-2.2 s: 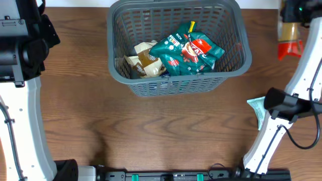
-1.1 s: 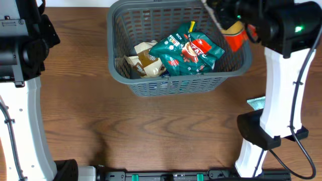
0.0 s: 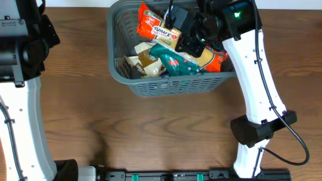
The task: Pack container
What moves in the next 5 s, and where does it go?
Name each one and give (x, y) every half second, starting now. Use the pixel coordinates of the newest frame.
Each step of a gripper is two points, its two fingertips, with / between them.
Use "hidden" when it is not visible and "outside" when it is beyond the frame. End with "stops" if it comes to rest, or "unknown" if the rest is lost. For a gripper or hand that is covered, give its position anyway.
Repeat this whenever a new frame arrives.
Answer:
red and gold spaghetti packet: (181, 40) (177, 51) (172, 63) (168, 74) stops
robot's right gripper: (180, 45)/(180, 44) (174, 64)/(174, 63) (169, 72)/(171, 66) (164, 63)/(176, 40) (227, 27)/(260, 20) (267, 32)/(300, 36) (263, 54)/(291, 57) (255, 50)/(282, 51) (258, 42)/(288, 41) (266, 36)/(299, 35) (275, 50)/(313, 51)

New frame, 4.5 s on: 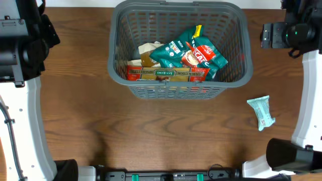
small pale teal packet: (262, 113) (262, 113) (262, 113) (262, 113) (262, 113) (262, 113) (261, 112) (259, 111) (260, 106) (273, 87) (287, 49)
robot's right gripper: (266, 36)/(299, 35) (275, 50)/(313, 51) (259, 88)/(289, 93) (259, 93)/(285, 100) (255, 92)/(280, 100) (248, 104)/(271, 112) (249, 108)/(273, 116) (252, 115)/(258, 118) (254, 117)/(254, 117) (267, 94)/(267, 94) (284, 61)/(284, 61)

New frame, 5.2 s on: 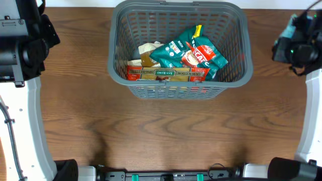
small pale teal packet: (287, 33) (241, 23) (208, 27) (212, 42) (215, 51) stops
robot's right gripper: (278, 47)/(278, 47) (233, 38)/(233, 38) (209, 44)/(209, 44) (194, 51)/(222, 39) (194, 51)/(222, 39) (194, 51)/(222, 39) (203, 38)/(235, 22) (243, 66)/(285, 54) (233, 86)/(267, 80) (229, 95)/(258, 93) (232, 98)/(259, 99)

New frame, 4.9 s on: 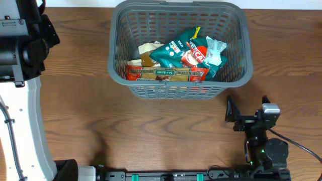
robot's left gripper: outside/(37, 30) outside/(37, 30) outside/(37, 30) outside/(37, 30) outside/(37, 30) outside/(37, 30) outside/(37, 30) outside/(37, 30) outside/(6, 9) outside (2, 123)/(19, 93)
robot's right gripper: (233, 97)/(260, 97) (230, 101)/(256, 102) (227, 102)/(252, 103) stops

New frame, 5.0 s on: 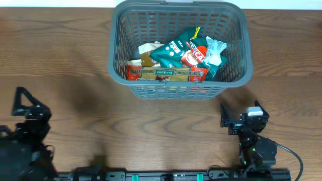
robot's left gripper: (2, 123)/(19, 93) (42, 121)/(50, 98) (58, 120)/(65, 100) (62, 120)/(70, 102) (65, 121)/(72, 103) (66, 121)/(73, 103) (66, 120)/(74, 103) (64, 116)/(81, 101) (66, 111)/(93, 104) (67, 108)/(95, 105) (68, 107)/(96, 106)

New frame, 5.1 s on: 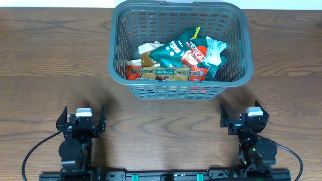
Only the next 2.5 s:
robot's left gripper: (68, 107)/(97, 106) (78, 104)/(107, 107) stops

